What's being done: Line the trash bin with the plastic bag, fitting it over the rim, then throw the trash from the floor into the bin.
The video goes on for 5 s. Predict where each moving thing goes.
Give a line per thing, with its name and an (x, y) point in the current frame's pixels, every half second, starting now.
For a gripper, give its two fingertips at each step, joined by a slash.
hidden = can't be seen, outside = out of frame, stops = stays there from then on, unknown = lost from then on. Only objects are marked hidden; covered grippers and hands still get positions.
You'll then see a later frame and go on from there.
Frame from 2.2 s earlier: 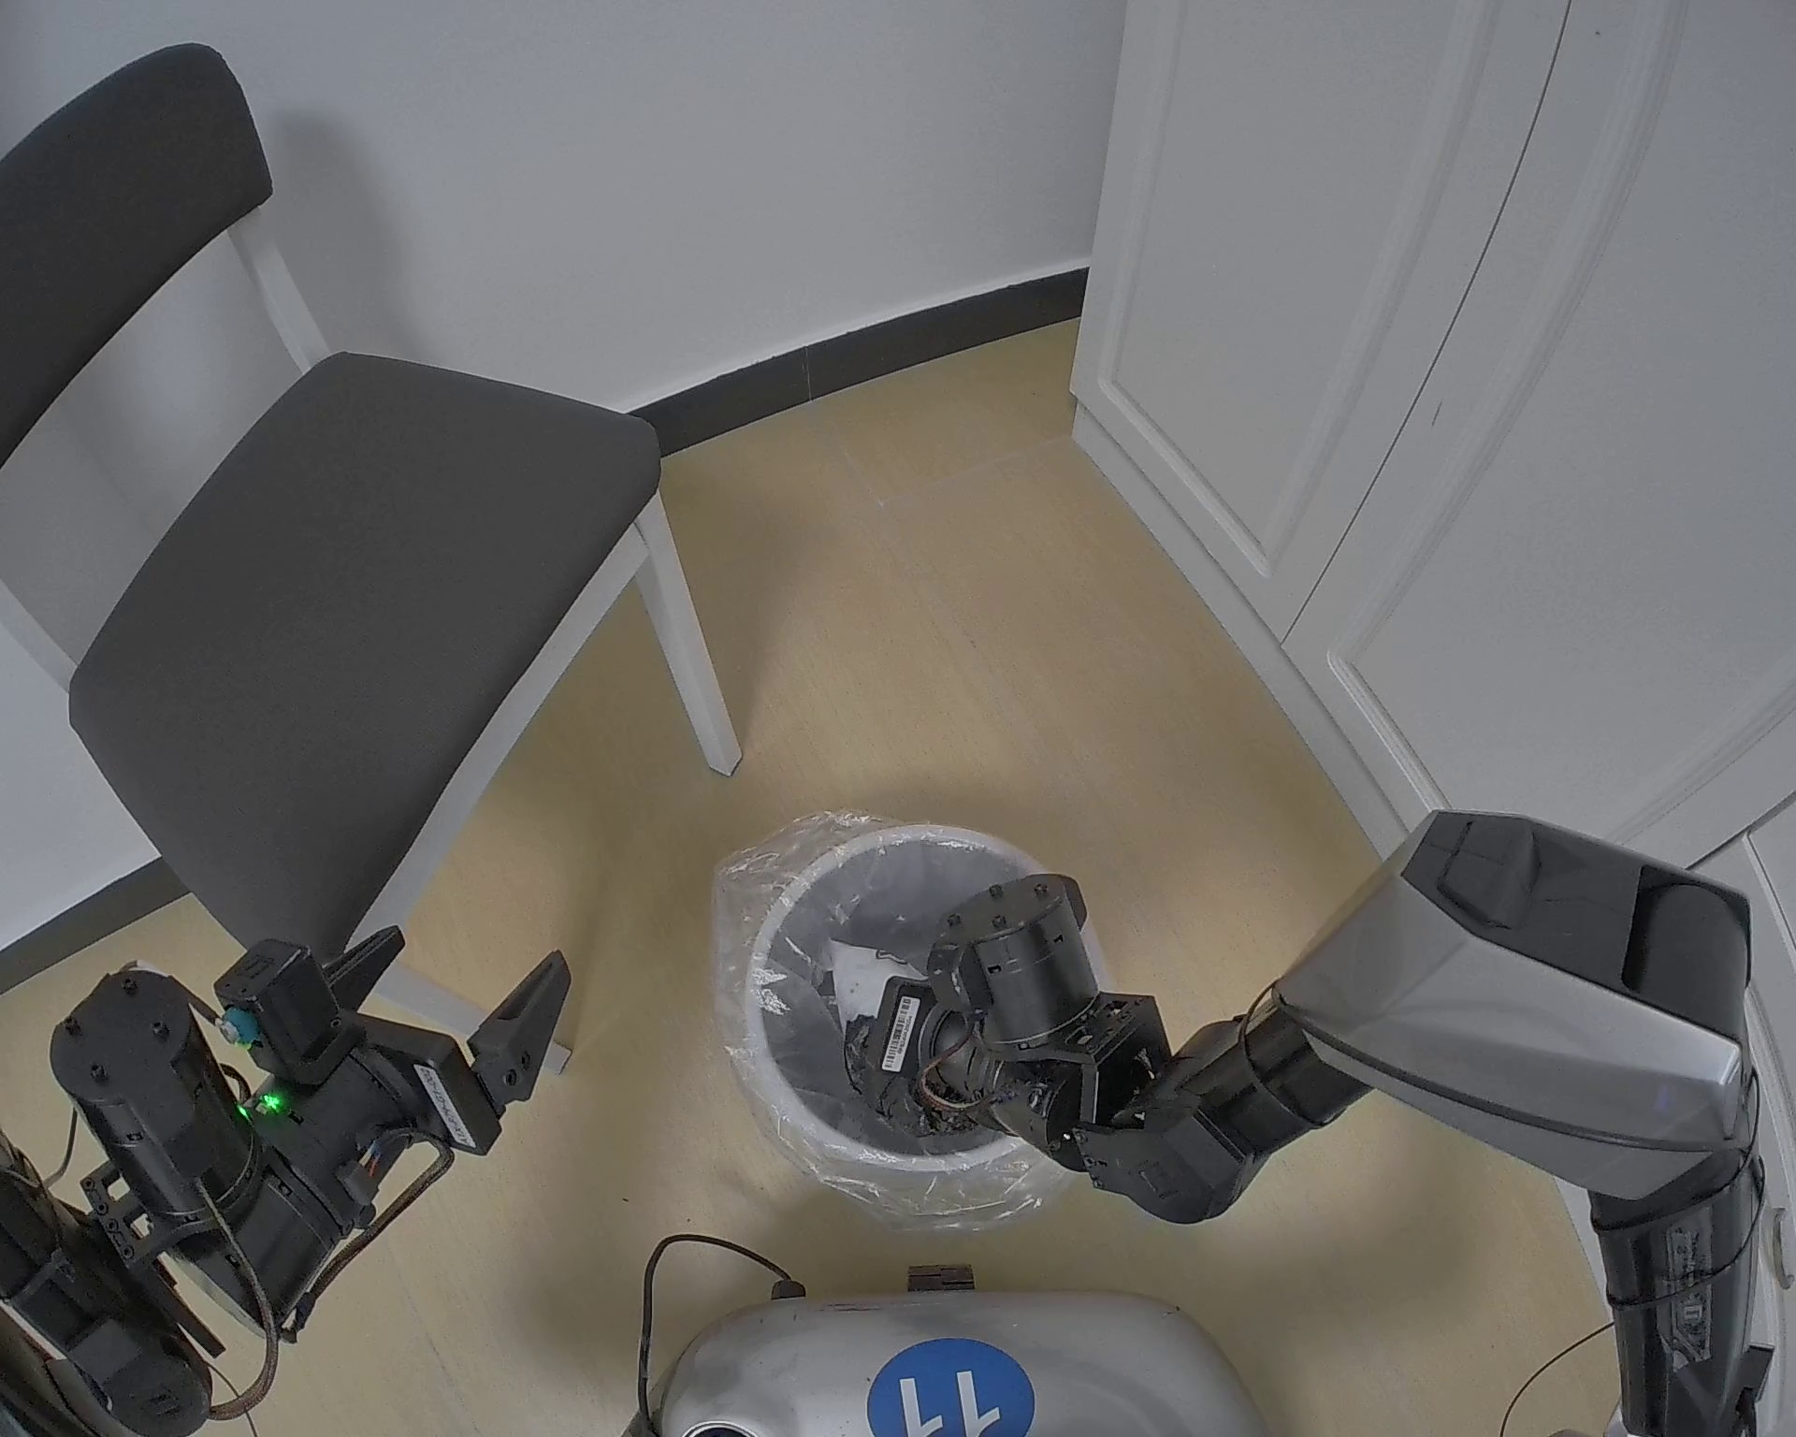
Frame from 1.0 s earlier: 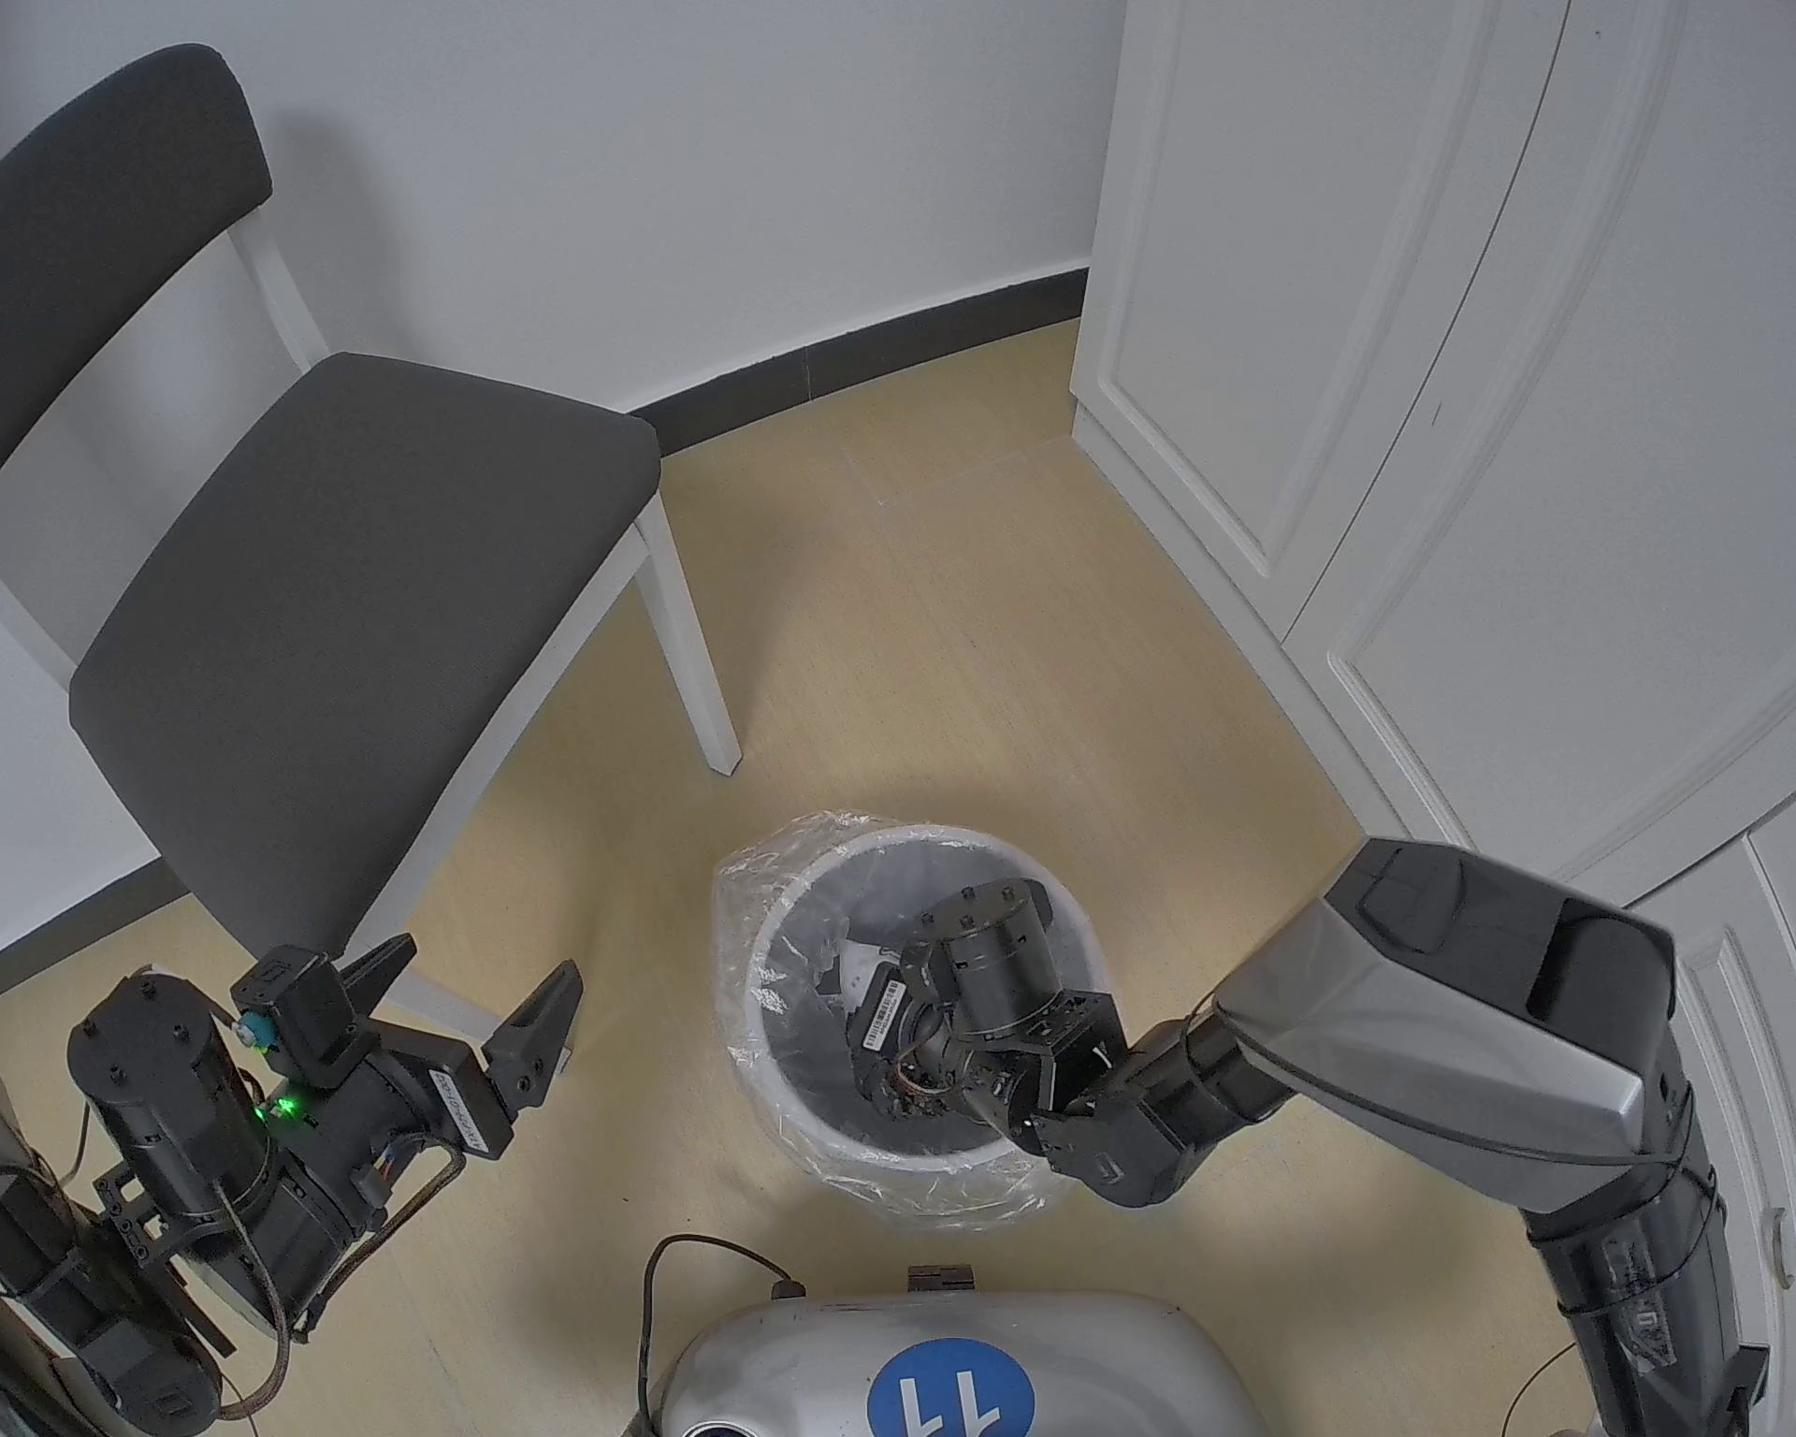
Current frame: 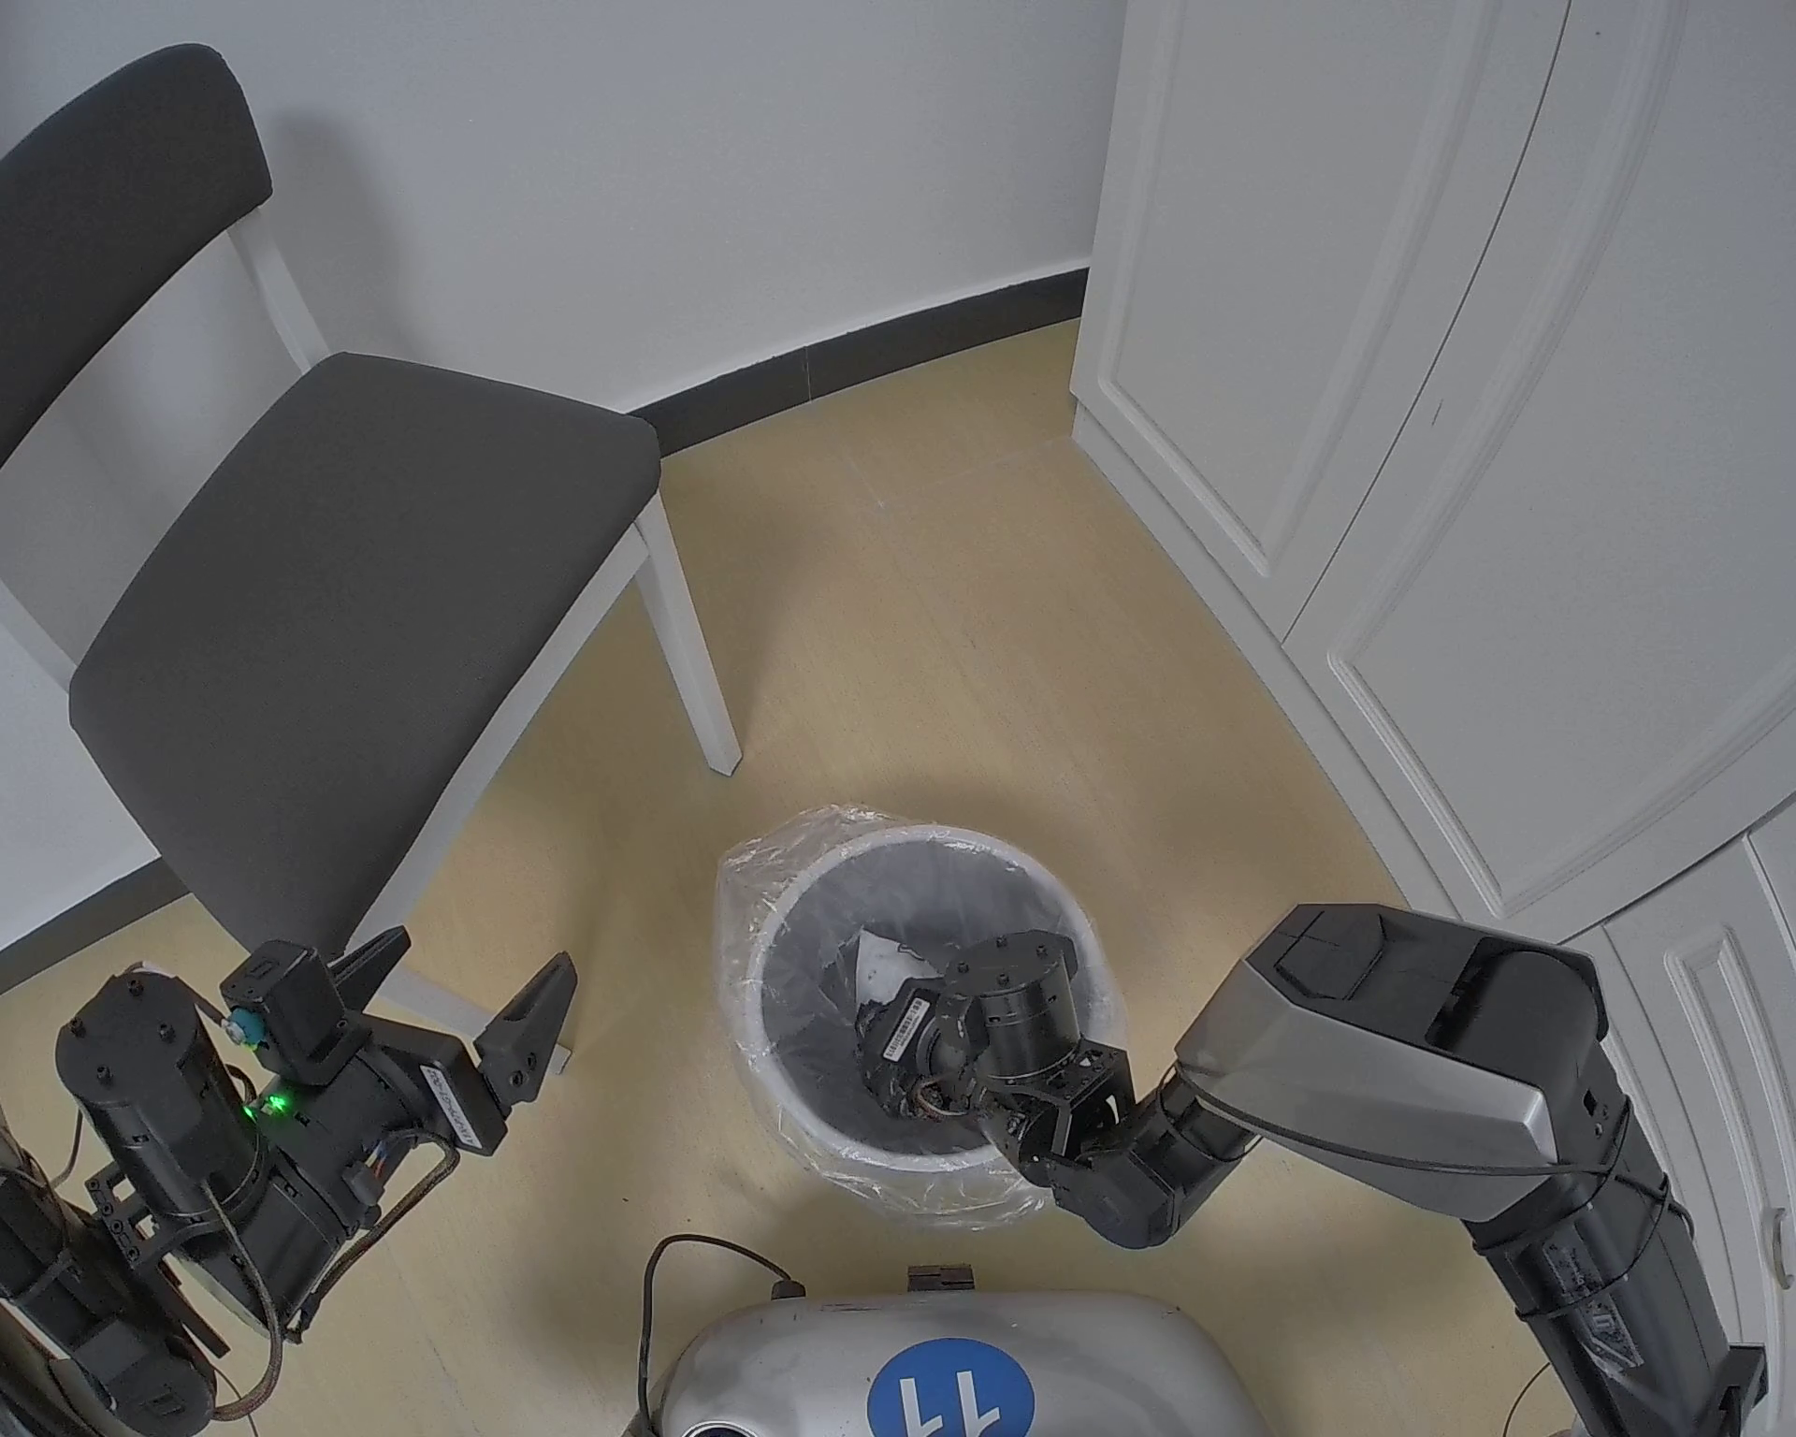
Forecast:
crumpled black plastic trash: (904, 1058) (899, 1040) (894, 1022) (892, 1010) (907, 1024) (921, 1037) (932, 1047) (932, 1055) (934, 1055) (933, 1061) (923, 1071)
white printed wrapper: (904, 985) hidden hidden hidden hidden (946, 971) (948, 974) (948, 974) (948, 977) (948, 987) (948, 999)
robot's left gripper: (406, 938)/(563, 961) (405, 938)/(562, 961) (407, 940)/(564, 963) (403, 935)/(560, 958) (403, 936)/(561, 959) (386, 919)/(544, 944) (166, 761)/(329, 802) (102, 785)/(265, 907) (66, 814)/(229, 960) (71, 820)/(235, 966) (80, 819)/(244, 963)
robot's right gripper: (914, 988)/(920, 991) (927, 1000)/(933, 1002) (891, 913)/(898, 916) (911, 929)/(917, 932) (942, 955)/(948, 958) (932, 945)/(939, 946) (942, 952)/(950, 952) (941, 966)/(949, 966) (944, 969)/(952, 969) (928, 950)/(946, 950) (863, 930)/(1002, 928)

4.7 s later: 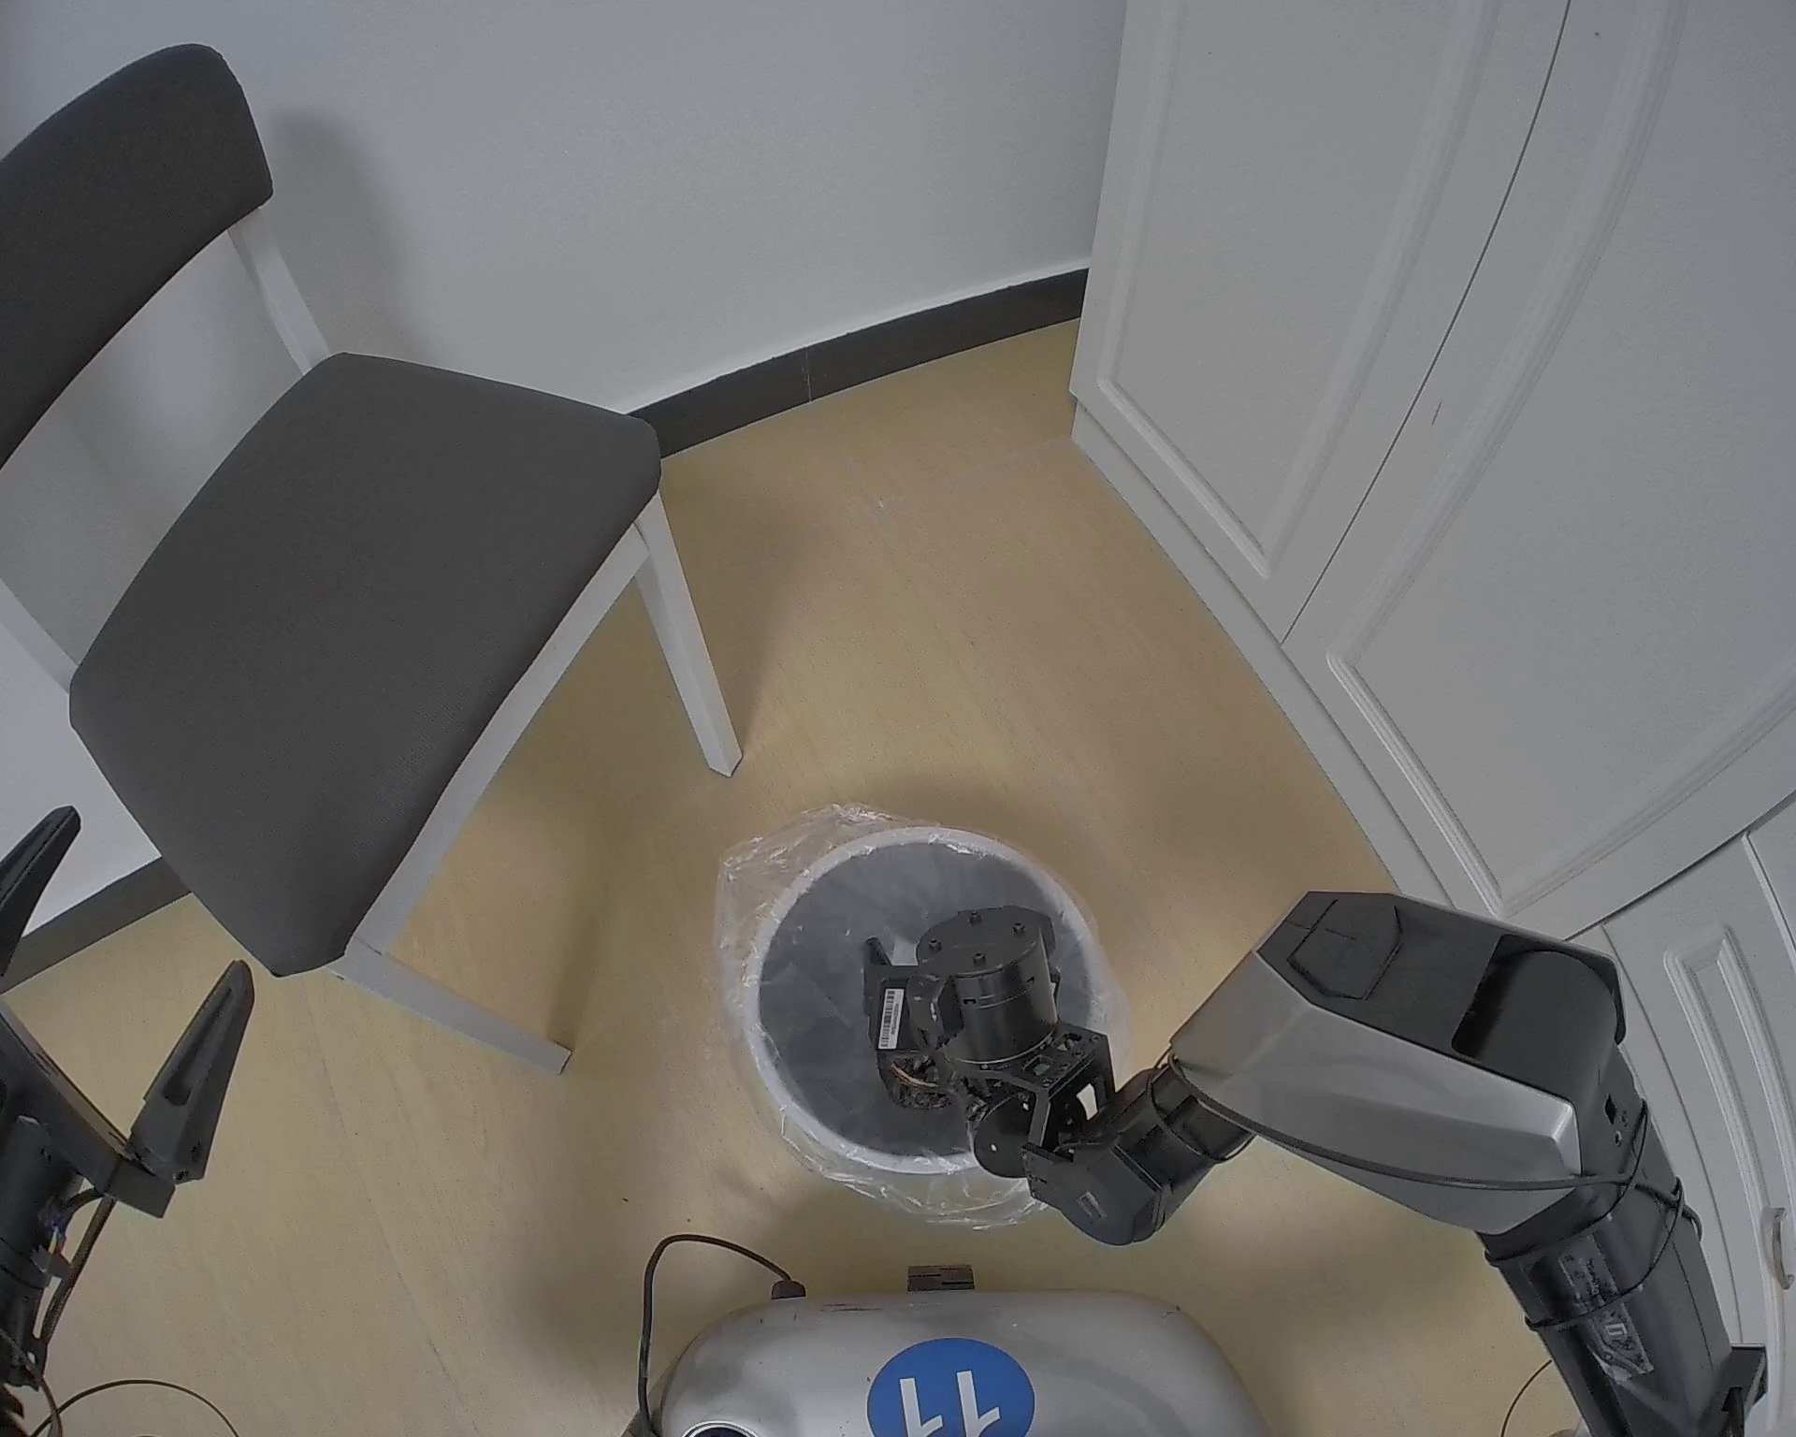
robot's left gripper: (71, 816)/(234, 961) (98, 824)/(261, 966) (155, 796)/(307, 880) (159, 728)/(312, 750) (102, 627)/(250, 617) (0, 643)/(129, 603) outside/(7, 785) outside outside (16, 1170)/(132, 1209) (41, 1190)/(159, 1232)
robot's right gripper: (878, 942)/(988, 941) (876, 935)/(1017, 926) (1024, 935)/(1173, 892) (1340, 796)/(1475, 764) (1600, 709)/(1719, 706) outside outside outside outside outside outside

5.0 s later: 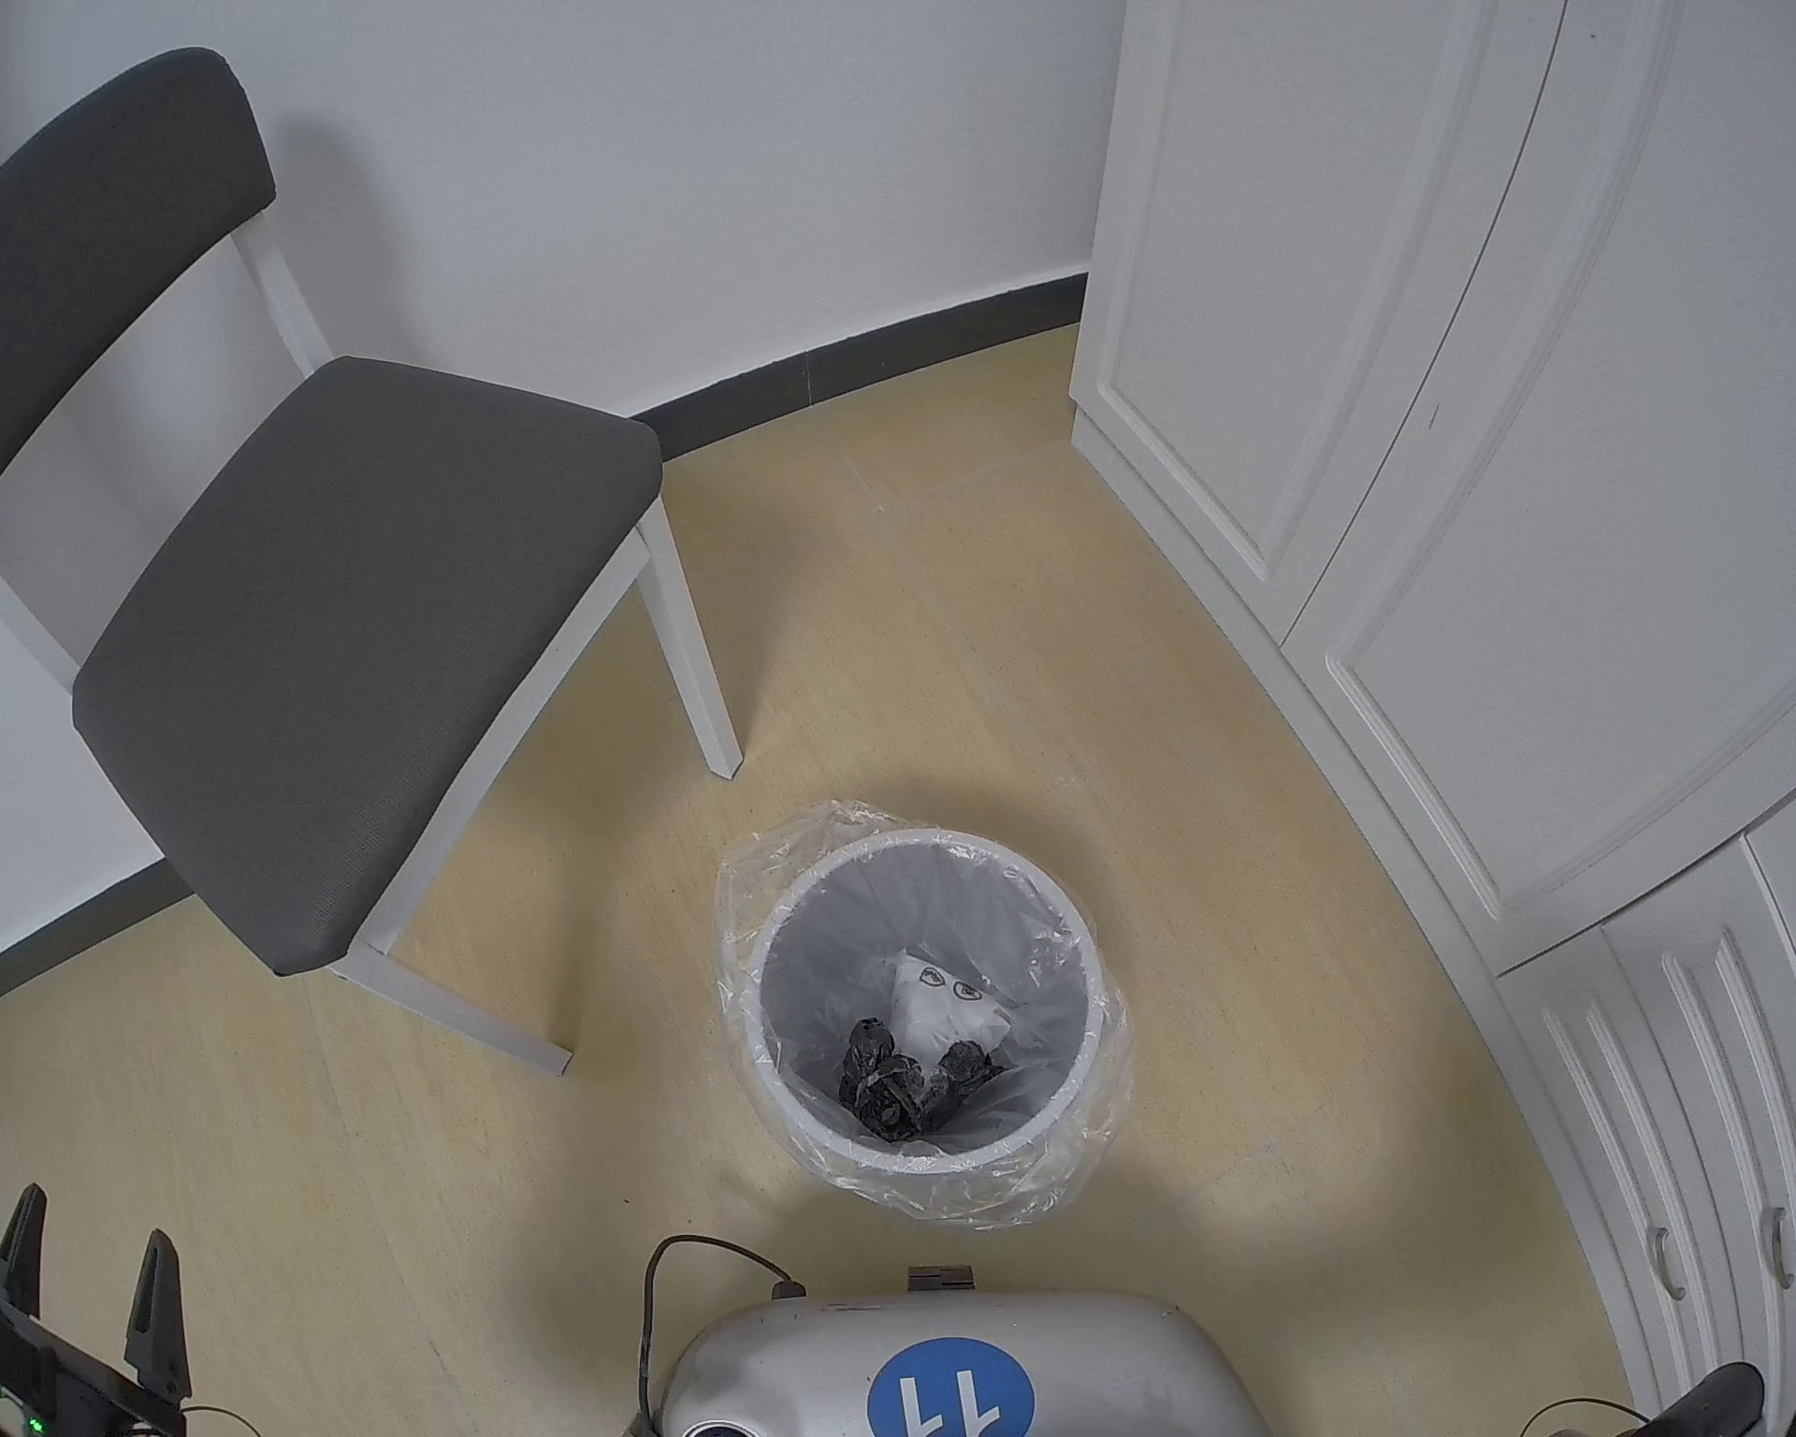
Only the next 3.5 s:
robot's left gripper: (41, 1190)/(159, 1232) (42, 1190)/(162, 1234) (43, 1191)/(160, 1231) (26, 1193)/(127, 1208) (55, 1192)/(169, 1237) (80, 1204)/(209, 1271) stops
robot's right gripper: outside (1736, 1163)/outside (1706, 1187)/outside (1741, 1155)/outside (1742, 1156)/outside (1722, 1171)/outside (1669, 1226)/(1764, 1164) (1675, 1220)/(1770, 1158)

